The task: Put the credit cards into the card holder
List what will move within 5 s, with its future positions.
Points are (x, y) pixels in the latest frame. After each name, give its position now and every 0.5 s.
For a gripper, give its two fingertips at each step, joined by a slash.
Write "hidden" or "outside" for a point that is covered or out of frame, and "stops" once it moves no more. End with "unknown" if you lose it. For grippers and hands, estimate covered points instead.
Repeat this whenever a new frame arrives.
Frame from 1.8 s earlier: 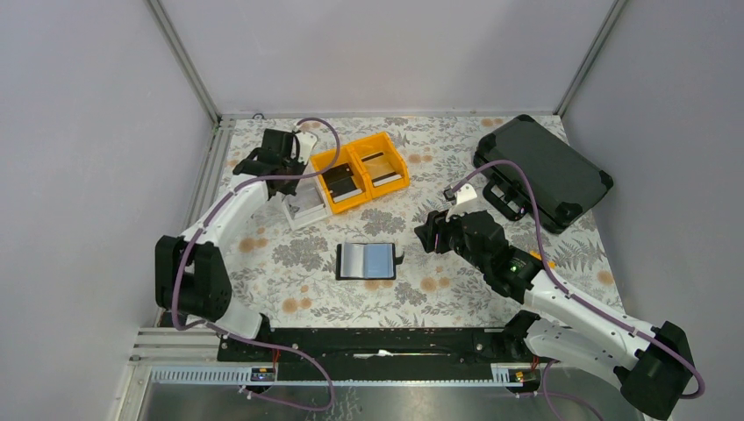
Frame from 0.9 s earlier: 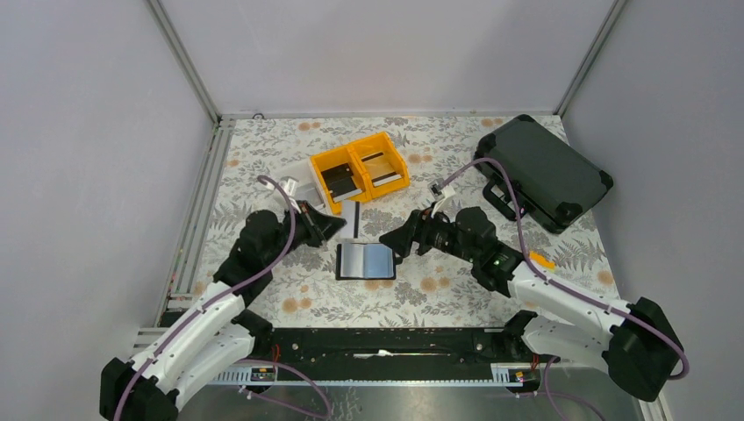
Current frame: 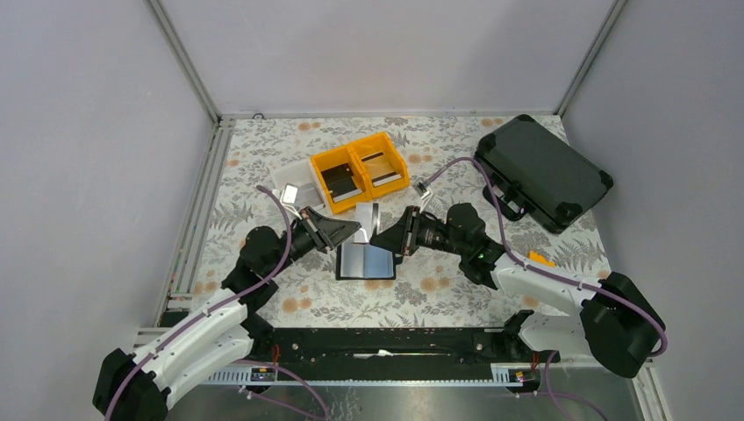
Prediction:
white credit card with black stripe: (367, 222) (364, 232) (361, 241) (358, 251) (355, 258) stops
robot's left gripper: (360, 224)/(360, 224) (361, 221)/(364, 221) (368, 232)/(368, 232) (363, 253)/(363, 253) (360, 260)/(360, 260) stops
robot's right gripper: (370, 240)/(371, 239) (370, 238)/(370, 238) (369, 244)/(374, 240) (391, 247)/(410, 244) (397, 252)/(411, 251) (402, 250)/(406, 250) stops

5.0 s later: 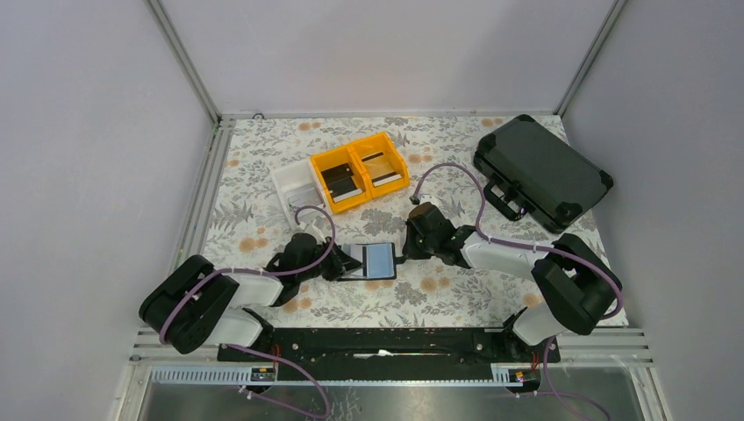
robot's left gripper: (361, 264)/(362, 264) (364, 264)/(365, 264) (365, 264)/(366, 264) (366, 264)/(366, 264) (365, 266)/(369, 264) (360, 265)/(371, 261) (365, 265)/(380, 262) (359, 265)/(380, 261) (353, 265)/(375, 262) (349, 265)/(375, 262) (342, 265)/(371, 263)

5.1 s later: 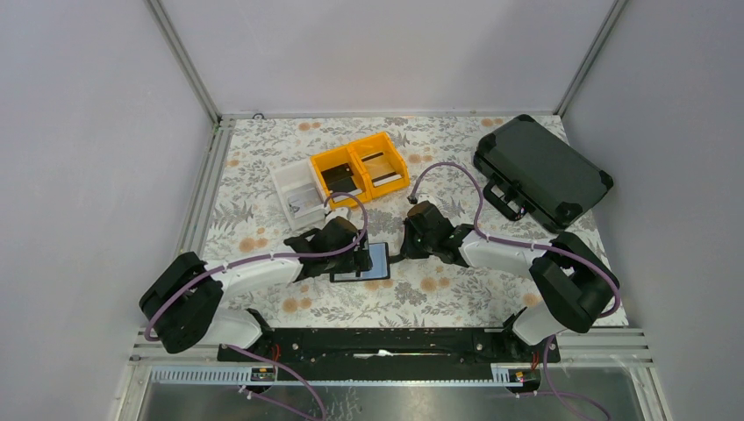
robot's left gripper: (341, 266)/(370, 263) (343, 267)/(370, 265) (349, 271)/(376, 267) (344, 271)/(372, 269) (339, 276)/(368, 276) (339, 276)/(363, 277) (340, 275)/(359, 277) (342, 270)/(360, 271) (337, 274)/(356, 271) (339, 271)/(353, 267) (340, 269)/(352, 266)
robot's right gripper: (403, 250)/(403, 250) (403, 250)/(403, 250) (403, 250)/(403, 250) (403, 250)/(403, 250) (403, 251)/(404, 251) (404, 252)/(405, 252) (404, 250)/(405, 250) (402, 244)/(419, 242) (372, 236)/(385, 231) (360, 244)/(366, 240) (362, 248)/(366, 245)

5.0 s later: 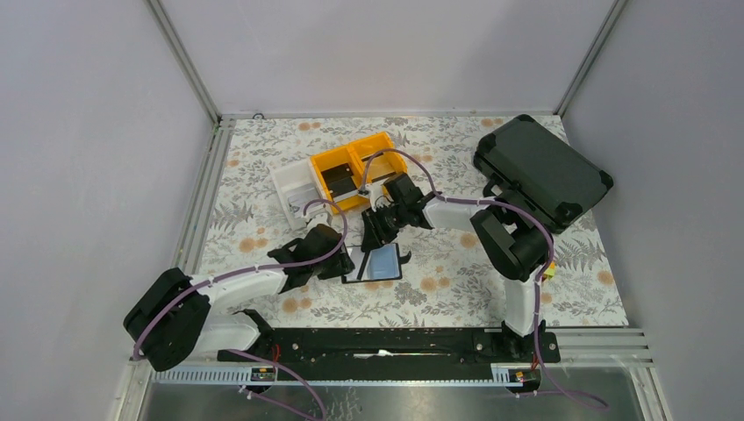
robot's left gripper: (340, 269)/(352, 266) (344, 265)/(351, 264) (345, 264)/(350, 263) (324, 258)/(353, 254) (332, 245)/(355, 247) (361, 254)/(364, 256) (365, 255)/(365, 255) (364, 251)/(365, 251) (365, 249)/(366, 249) (365, 249)/(366, 249) (360, 256)/(361, 255)
robot's right gripper: (362, 249)/(367, 246) (363, 254)/(366, 252) (364, 254)/(364, 254) (367, 247)/(367, 247) (371, 238)/(371, 238) (375, 246)/(375, 246) (375, 241)/(383, 234) (405, 248)/(423, 248) (412, 261)/(419, 261) (416, 248)/(416, 248) (417, 249)/(417, 249)

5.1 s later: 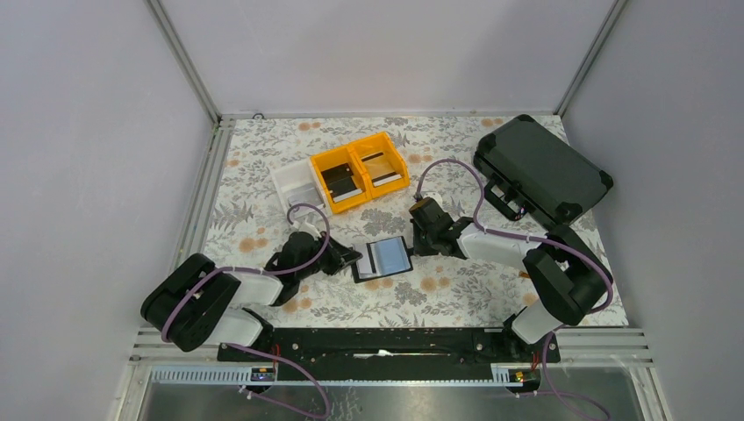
white credit card with black stripe: (365, 259) (367, 257) (369, 258) (369, 259) (371, 260) (373, 260) (375, 260) (378, 263) (378, 262) (386, 260) (387, 259)
robot's left gripper: (360, 254)/(361, 254) (364, 251)/(365, 250) (365, 253)/(366, 252) (365, 254)/(365, 254) (368, 256)/(368, 256) (371, 256)/(371, 256) (373, 255)/(373, 255) (372, 260)/(376, 258) (368, 260)/(376, 256) (379, 260)/(386, 257) (377, 261)/(389, 256)

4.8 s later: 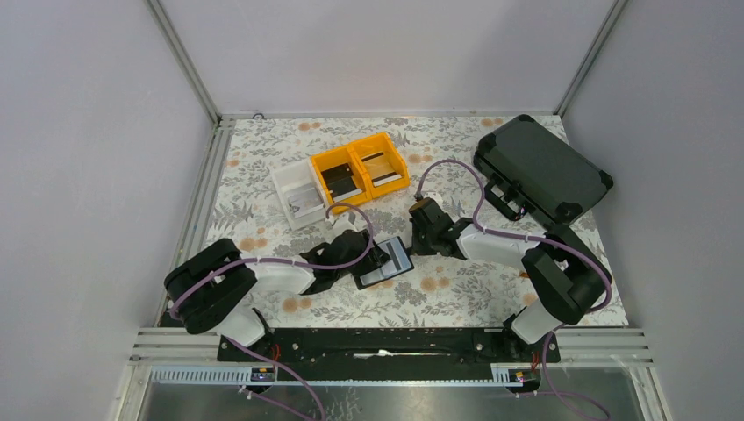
robot's left gripper: (379, 261)/(389, 257) (378, 261)/(389, 257) (381, 263)/(389, 260) (384, 262)/(393, 259) (375, 258)/(397, 254) (344, 263)/(364, 257) (351, 267)/(363, 263) (353, 266)/(361, 264) stops
robot's right gripper: (415, 248)/(415, 248) (415, 248)/(415, 248) (415, 248)/(415, 248) (415, 248)/(415, 248) (415, 247)/(422, 246) (401, 243)/(407, 242) (400, 258)/(406, 257) (399, 262)/(403, 261) (392, 260)/(395, 260) (401, 259)/(407, 258) (397, 260)/(404, 260)

